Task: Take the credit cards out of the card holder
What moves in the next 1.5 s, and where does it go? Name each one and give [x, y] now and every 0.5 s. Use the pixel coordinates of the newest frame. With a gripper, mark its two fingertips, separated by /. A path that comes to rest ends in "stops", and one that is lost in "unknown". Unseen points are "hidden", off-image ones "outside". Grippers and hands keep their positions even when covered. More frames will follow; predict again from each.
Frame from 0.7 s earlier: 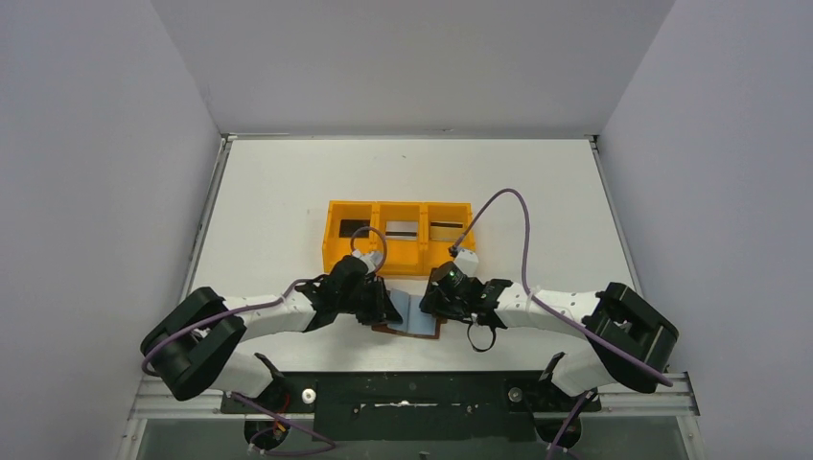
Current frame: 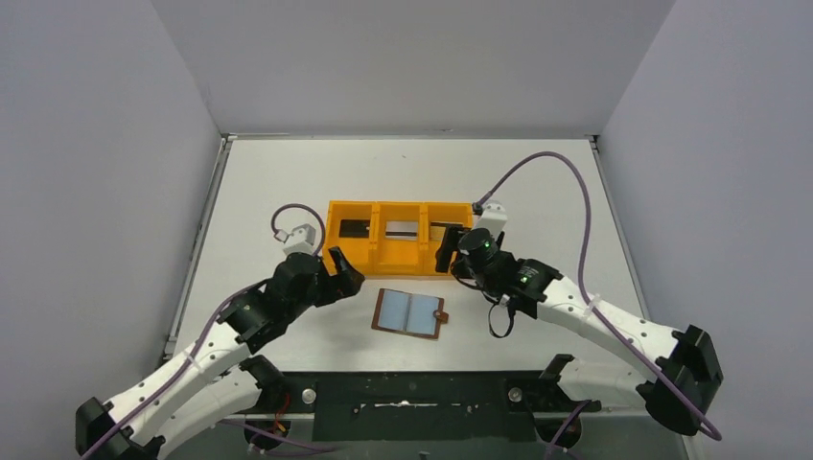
robot's left gripper: [334, 285]/[362, 276] [267, 257]/[300, 240] [234, 239]/[269, 216] [234, 239]/[271, 217]
robot's right gripper: [439, 254]/[464, 257] [506, 212]/[545, 223] [498, 209]/[537, 217] [508, 205]/[548, 215]

